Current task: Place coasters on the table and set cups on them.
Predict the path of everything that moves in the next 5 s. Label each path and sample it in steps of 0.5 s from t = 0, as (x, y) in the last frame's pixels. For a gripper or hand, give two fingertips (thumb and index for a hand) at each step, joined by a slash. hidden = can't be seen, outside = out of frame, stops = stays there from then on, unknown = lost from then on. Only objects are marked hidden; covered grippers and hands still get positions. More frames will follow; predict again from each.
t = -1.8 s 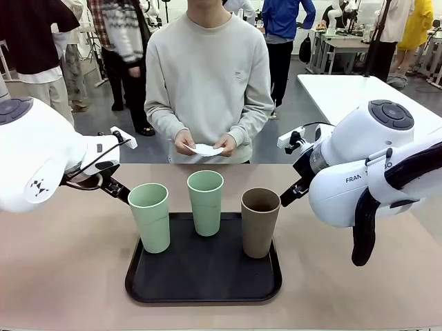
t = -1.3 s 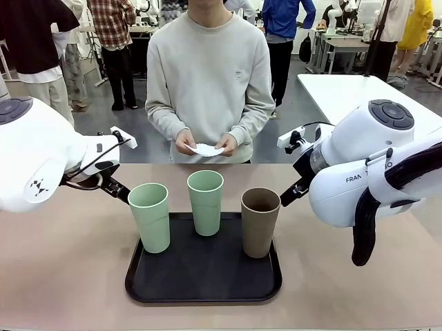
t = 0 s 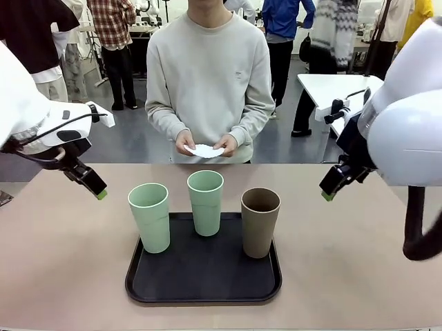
white paper coaster: (209, 152) (209, 152) (209, 152) (208, 152) (207, 151) (207, 150) (207, 150) (253, 164) (311, 180) (345, 191) (345, 193)
hand on the right: (214, 148)/(219, 154) (216, 148)/(220, 154) (217, 149)/(220, 154) (217, 148)/(220, 154) (216, 148)/(219, 153) (215, 148)/(218, 153) (215, 148)/(218, 152) (258, 160)/(262, 162) (312, 175)/(317, 174) (329, 180)/(336, 176) (264, 159)/(270, 159)
robot's left gripper: (102, 197)/(78, 179) (102, 201)/(77, 184) (107, 177)/(87, 173) (22, 113)/(34, 143) outside outside outside stops
robot's right gripper: (357, 181)/(326, 197) (367, 189)/(334, 208) (365, 185)/(334, 184) outside outside outside outside stops

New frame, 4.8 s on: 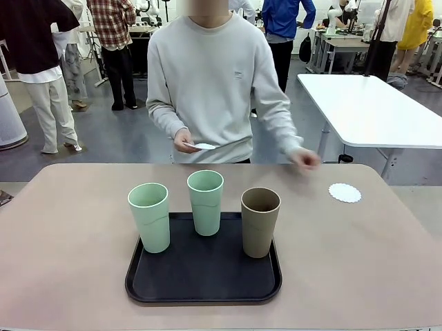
white paper coaster: (200, 146) (196, 141) (189, 143) (195, 143) (200, 143) (204, 143) stops
hand on the left: (193, 143)/(200, 150) (189, 140)/(197, 146) (183, 141)/(190, 147) (189, 141)/(194, 147) (194, 141)/(199, 146) (197, 142)/(201, 146) stops
hand on the right: (306, 172)/(316, 168) (201, 140)/(202, 146) (195, 141)/(195, 147) (200, 141)/(201, 147) (205, 141)/(208, 147) (210, 141)/(211, 147) stops
robot's right gripper: outside outside outside outside outside (384, 167)/(363, 170) (379, 179)/(359, 184) (379, 177)/(359, 182) (338, 166)/(336, 178) (323, 169)/(327, 183) (317, 182)/(321, 197)

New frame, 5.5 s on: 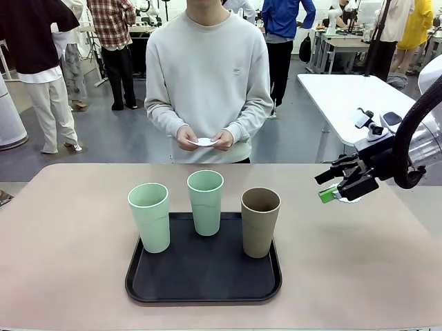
robot's right gripper: (317, 182)/(321, 198) (317, 182)/(321, 199) (322, 185)/(328, 206) (316, 190)/(325, 214) (315, 190)/(324, 214) (305, 188)/(312, 210) (292, 201)/(301, 223) (283, 196)/(292, 218) (278, 197)/(288, 218) (279, 196)/(288, 218) (276, 200)/(284, 220)

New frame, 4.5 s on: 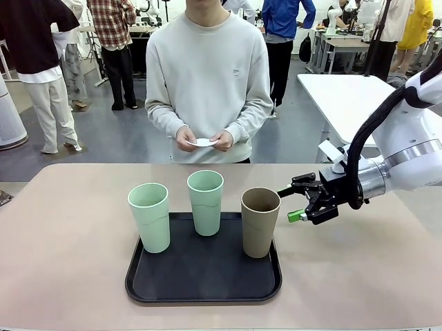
brown cup: (260, 221) (260, 221) (260, 221) (260, 221) (259, 221) (258, 221) (256, 221) (254, 220) (252, 220) (250, 219) (268, 184)
robot's right gripper: (279, 196)/(288, 218) (276, 200)/(284, 220) (269, 206)/(280, 225) (266, 212)/(280, 232) (262, 209)/(277, 230) (255, 213)/(270, 233) (252, 215)/(267, 235) (248, 221)/(263, 241) (242, 222)/(256, 240) (242, 222)/(255, 239) (256, 191)/(264, 210)

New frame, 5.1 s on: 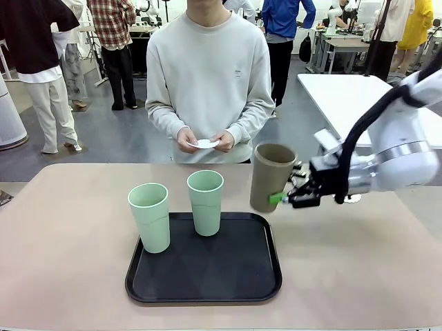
brown cup: (272, 177) (297, 136) (307, 135) (365, 123) (411, 115) (402, 121) (387, 129) (368, 141) (363, 153) (364, 152) (356, 159)
robot's right gripper: (263, 178)/(269, 197) (288, 141)/(290, 158) (292, 143)/(294, 160) (367, 126)/(368, 138) (404, 123)/(403, 132) (403, 124)/(403, 133) (378, 136)/(378, 146) (360, 147)/(362, 157) (357, 158)/(361, 168) (358, 158)/(362, 167) (350, 164)/(354, 174)

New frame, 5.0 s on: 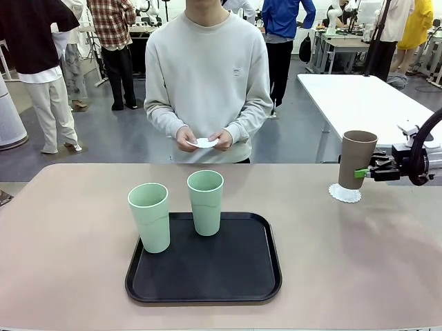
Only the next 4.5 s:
brown cup: (356, 159) (354, 163) (353, 165) (350, 167) stops
robot's right gripper: (350, 164)/(354, 174) (348, 167)/(353, 178) (348, 168)/(353, 179) (344, 171)/(349, 181) (343, 172)/(349, 183) (345, 175)/(353, 188) (349, 176)/(357, 188) (355, 175)/(362, 187) (375, 172)/(378, 182) (401, 171)/(388, 174)

